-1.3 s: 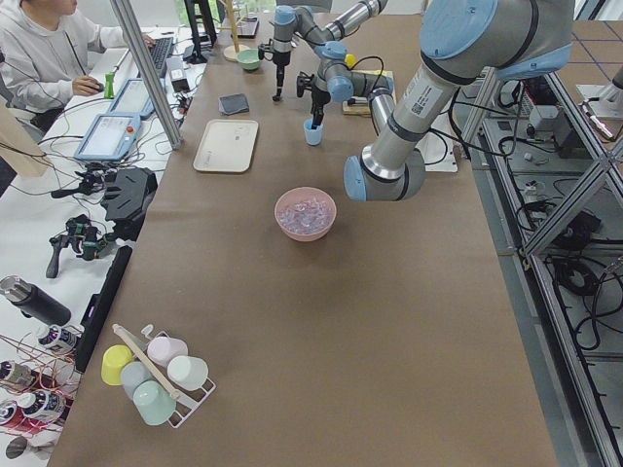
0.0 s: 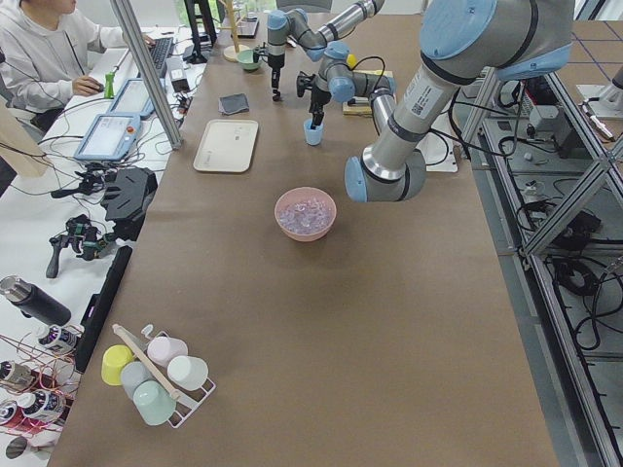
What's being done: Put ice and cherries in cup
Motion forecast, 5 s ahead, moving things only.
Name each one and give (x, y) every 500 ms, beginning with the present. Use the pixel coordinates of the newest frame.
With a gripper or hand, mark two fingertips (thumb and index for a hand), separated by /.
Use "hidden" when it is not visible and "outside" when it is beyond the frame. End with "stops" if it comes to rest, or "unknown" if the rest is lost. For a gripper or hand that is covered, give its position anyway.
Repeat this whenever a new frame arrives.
dark cherry: (276, 98) (276, 98) (276, 97) (275, 96) (274, 93) (286, 98) (296, 103) hidden hidden hidden hidden
human hand on the right: (149, 46)/(156, 44) (149, 46)/(156, 44) (149, 46)/(156, 44) (149, 46)/(156, 44) (149, 46)/(156, 44) (149, 46)/(156, 44) (148, 46)/(155, 44) (134, 49)/(139, 51) (127, 55)/(131, 59) (130, 58)/(135, 64) (126, 50)/(132, 53)
robot's right gripper: (276, 93)/(277, 88) (279, 94)/(279, 90) (279, 95)/(280, 91) (279, 92)/(279, 90) (276, 85)/(277, 83) (285, 81)/(285, 80) (301, 98)/(301, 97) (316, 114)/(317, 113) (318, 116)/(319, 115) stops

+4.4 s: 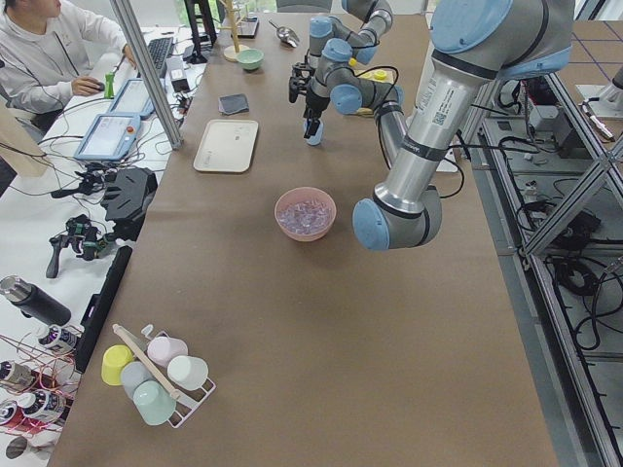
human hand on the right: (130, 60)/(135, 67) (127, 52)/(132, 56) (122, 46)/(128, 48) (113, 43)/(119, 44) (104, 40)/(108, 40) (81, 26)/(79, 20) (65, 17)/(59, 8) (60, 18)/(55, 9) (56, 19)/(51, 9) (51, 20)/(47, 10) (48, 21)/(44, 11)
robot's left gripper: (306, 138)/(306, 119) (306, 139)/(306, 120) (305, 140)/(305, 121) (288, 152)/(292, 135) (260, 203)/(273, 184) (256, 255)/(270, 232) (259, 276)/(270, 250) (265, 283)/(273, 253) (264, 293)/(270, 263) (260, 308)/(264, 275) (261, 317)/(266, 284)
robot's right gripper: (317, 116)/(318, 115) (319, 120)/(320, 114) (308, 111)/(312, 102) (291, 75)/(291, 66) (292, 37)/(288, 28) (301, 17)/(297, 8) (307, 13)/(302, 4) stops

